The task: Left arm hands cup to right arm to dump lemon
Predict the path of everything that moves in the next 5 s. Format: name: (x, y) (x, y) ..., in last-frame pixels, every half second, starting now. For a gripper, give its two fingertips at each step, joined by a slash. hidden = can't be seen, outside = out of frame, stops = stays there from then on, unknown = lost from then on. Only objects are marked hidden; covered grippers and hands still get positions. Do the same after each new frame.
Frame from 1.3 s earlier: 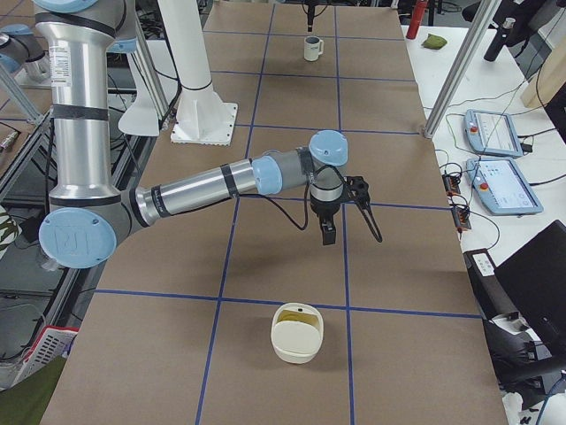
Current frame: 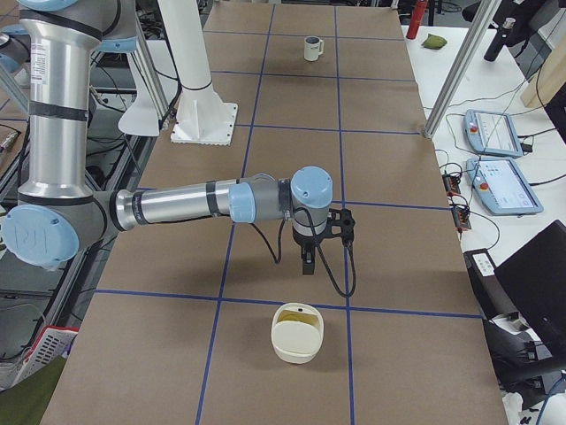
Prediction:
robot's right gripper: (306, 240)/(308, 270) (299, 250)/(299, 281) (294, 258)/(294, 290) (298, 256)/(299, 288) (308, 256)/(309, 288) (314, 254)/(316, 286) (318, 255)/(321, 286) (321, 254)/(324, 285) stops

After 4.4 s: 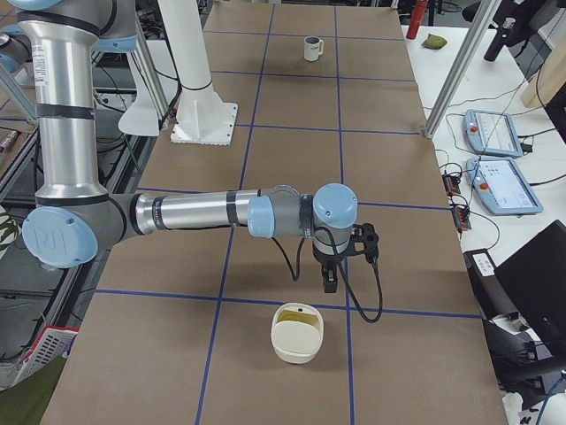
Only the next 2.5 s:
robot's right gripper: (325, 255)/(328, 286) (325, 255)/(328, 286) (324, 258)/(326, 289) (319, 270)/(320, 302) (317, 274)/(318, 306) (316, 274)/(317, 306)

